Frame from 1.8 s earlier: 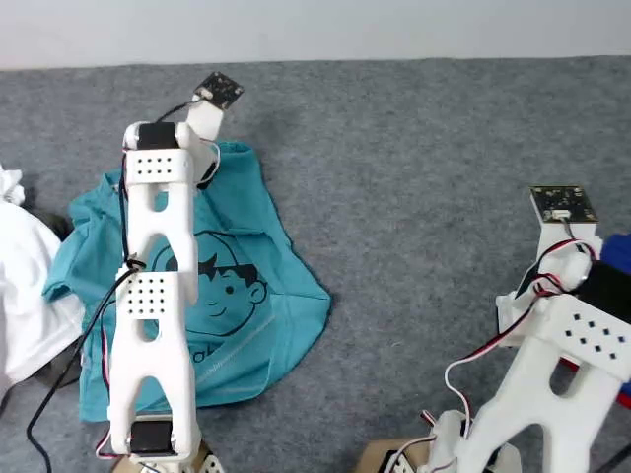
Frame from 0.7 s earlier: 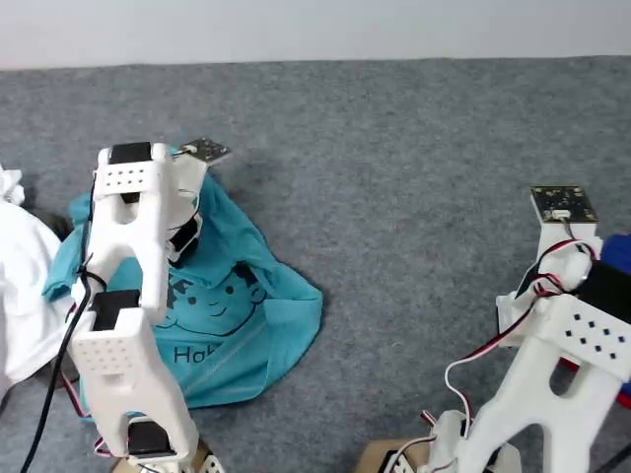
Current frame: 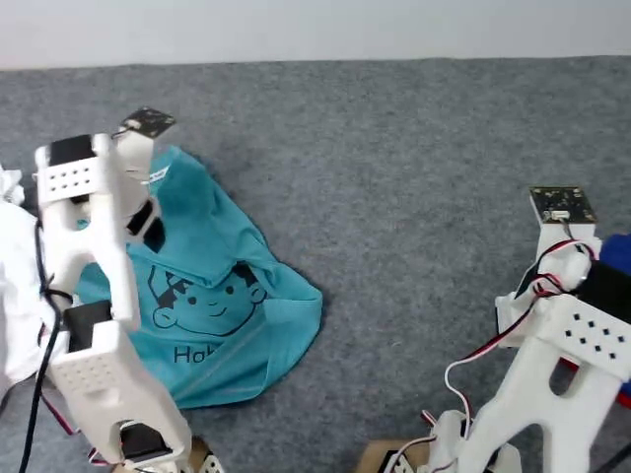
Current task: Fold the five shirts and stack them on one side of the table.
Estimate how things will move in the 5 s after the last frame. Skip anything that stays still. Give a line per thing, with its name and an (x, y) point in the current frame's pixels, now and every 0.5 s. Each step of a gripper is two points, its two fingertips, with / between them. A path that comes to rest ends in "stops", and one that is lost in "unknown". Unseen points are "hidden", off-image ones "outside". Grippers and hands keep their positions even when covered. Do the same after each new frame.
teal printed T-shirt: (185, 292) (185, 292) (185, 292) (185, 292) (184, 291) (183, 290) (181, 290) (173, 290) (173, 290) (172, 288) (168, 278)
left gripper: (157, 251)/(128, 243) (158, 246)/(130, 239) (160, 249)/(135, 243) (163, 253)/(139, 246) (155, 246)/(136, 241) (144, 237)/(131, 234) (133, 229)/(126, 227) (104, 243)/(97, 242) (98, 253)/(91, 251) stops
right gripper: (532, 330)/(542, 330) (503, 324)/(513, 322) (503, 324)/(513, 322) (503, 324)/(513, 322) (487, 319)/(496, 317) (466, 313)/(476, 310) (446, 307)/(456, 304) (317, 311)/(329, 302) (258, 325)/(275, 310) (263, 336)/(278, 323) (305, 290)/(311, 284)

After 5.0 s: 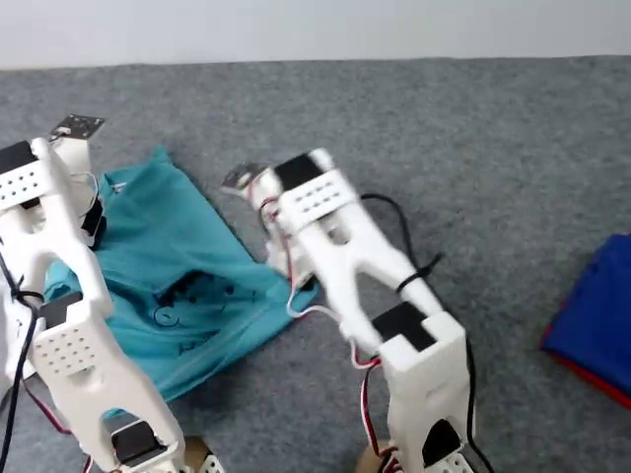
teal printed T-shirt: (168, 278) (168, 277) (169, 276) (170, 276) (170, 276) (171, 276) (172, 276) (176, 275) (195, 274) (214, 273) (225, 272)
left gripper: (95, 249)/(88, 247) (98, 250)/(92, 248) (102, 250)/(95, 248) (105, 250)/(98, 248) (105, 250)/(98, 248) (106, 250)/(99, 248) (106, 250)/(99, 248) (106, 250)/(99, 248) (109, 249)/(102, 247) (112, 248)/(105, 246) (115, 247)/(108, 245)
right gripper: (305, 290)/(311, 284) (294, 283)/(303, 276) (283, 276)/(295, 268) (276, 270)/(290, 262) (274, 266)/(290, 260) (278, 253)/(290, 251) (285, 247)/(293, 246) (306, 244)/(315, 242) (357, 240)/(369, 237) (408, 237)/(424, 232) (437, 236)/(456, 230)

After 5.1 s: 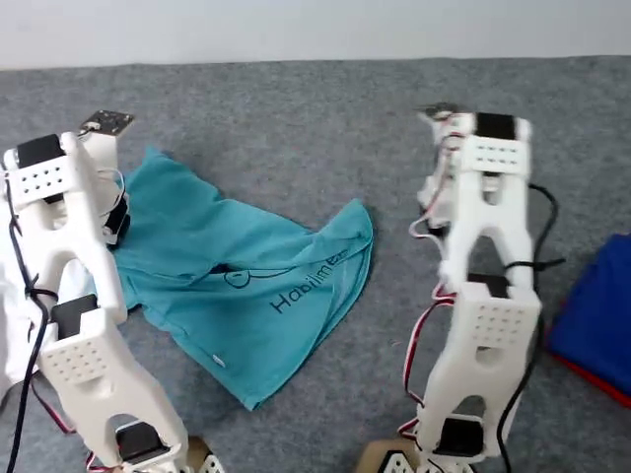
teal printed T-shirt: (225, 272) (225, 272) (225, 272) (225, 272) (225, 272) (225, 272) (225, 272) (225, 272) (225, 272) (224, 266) (259, 228)
left gripper: (115, 247)/(108, 245) (115, 247)/(108, 245) (115, 246)/(108, 244) (118, 246)/(111, 244) (121, 245)/(114, 243) (123, 244)/(116, 242) (123, 244)/(116, 242) (124, 244)/(117, 242) (126, 243)/(119, 241) (125, 228)/(118, 227) (116, 177)/(108, 175)
right gripper: (437, 236)/(456, 231) (362, 228)/(384, 215) (357, 222)/(377, 208) (354, 217)/(371, 206) (352, 213)/(366, 203) (349, 209)/(361, 201) (347, 228)/(368, 215) (348, 232)/(364, 221) (342, 230)/(352, 223) (355, 199)/(362, 195) (416, 133)/(424, 128)

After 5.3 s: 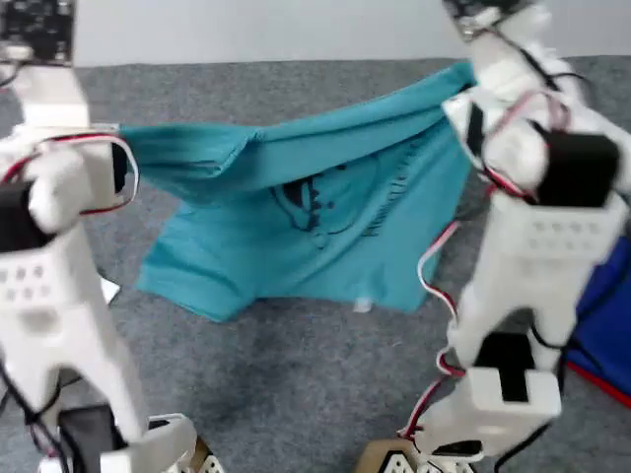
teal printed T-shirt: (301, 197) (315, 220) (316, 248) (310, 280) (303, 312) (318, 300) (327, 281) (328, 268) (333, 251) (335, 264) (337, 268)
left gripper: (110, 150)/(101, 148) (58, 151)/(44, 153) (30, 168)/(17, 173) (19, 196)/(10, 202) (7, 223)/(3, 231) (81, 195)/(75, 199) (157, 164)/(148, 163) (190, 145)/(183, 143) (212, 126)/(204, 124) (224, 151)/(216, 148) (223, 169)/(215, 166)
right gripper: (477, 94)/(487, 89) (553, 113)/(576, 113) (581, 150)/(610, 157) (577, 201)/(607, 213) (573, 251)/(604, 268) (551, 224)/(570, 230) (509, 187)/(519, 185) (487, 160)/(496, 157) (484, 128)/(493, 124) (487, 146)/(496, 142) (491, 144)/(500, 140)

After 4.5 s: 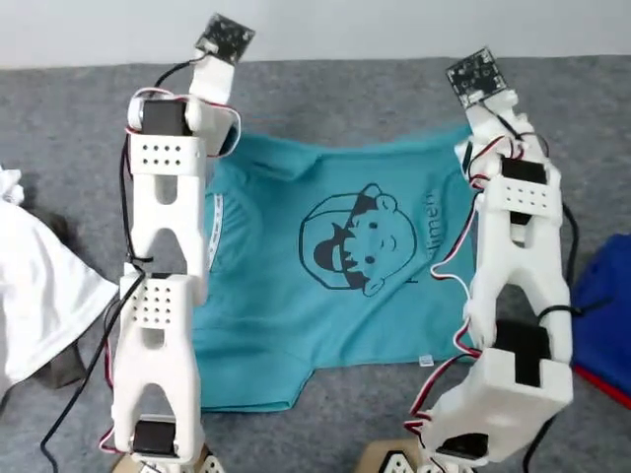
teal printed T-shirt: (335, 264) (337, 268) (340, 271) (338, 275) (334, 274) (325, 261) (320, 254) (323, 262) (330, 283) (330, 288) (330, 290)
left gripper: (224, 151)/(216, 148) (223, 169)/(215, 166) (222, 187)/(215, 184) (221, 190)/(214, 187) (210, 182)/(204, 178) (193, 154)/(185, 150) (183, 139)/(175, 135) (161, 136)/(153, 132) (136, 141)/(128, 137) (210, 172)/(190, 163) (274, 203)/(250, 192)
right gripper: (487, 146)/(496, 142) (491, 144)/(500, 140) (495, 143)/(504, 138) (490, 151)/(499, 146) (494, 161)/(503, 156) (499, 163)/(507, 158) (500, 164)/(508, 159) (500, 164)/(508, 159) (500, 168)/(507, 164) (493, 185)/(501, 180) (489, 195)/(497, 190)

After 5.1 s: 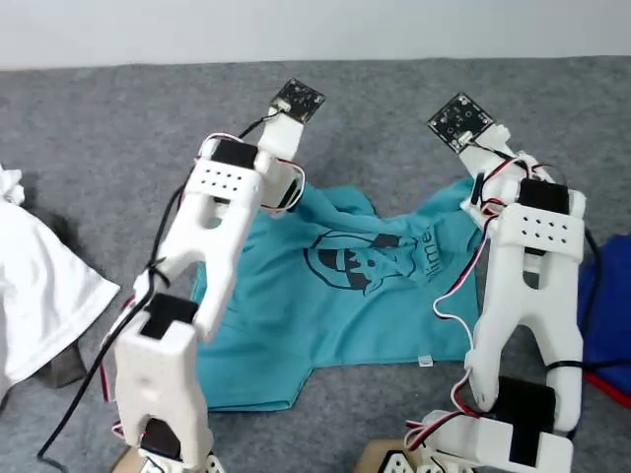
teal printed T-shirt: (330, 290) (330, 291) (330, 292) (327, 296) (327, 296) (327, 296) (327, 296) (327, 293) (327, 276) (326, 255) (325, 241)
left gripper: (285, 209)/(261, 197) (298, 214)/(275, 203) (293, 235)/(277, 226) (265, 250)/(254, 243) (281, 210)/(257, 198) (282, 202)/(260, 193) (273, 206)/(254, 198) (262, 203)/(256, 199) (253, 171)/(246, 167) (241, 138)/(233, 134) (234, 118)/(226, 114)
right gripper: (488, 197)/(496, 192) (484, 209)/(492, 204) (482, 218)/(490, 213) (487, 223)/(495, 218) (489, 224)/(497, 219) (489, 224)/(497, 219) (489, 224)/(497, 219) (490, 221)/(498, 216) (495, 208)/(502, 203) (498, 198)/(506, 193) (500, 192)/(508, 187)

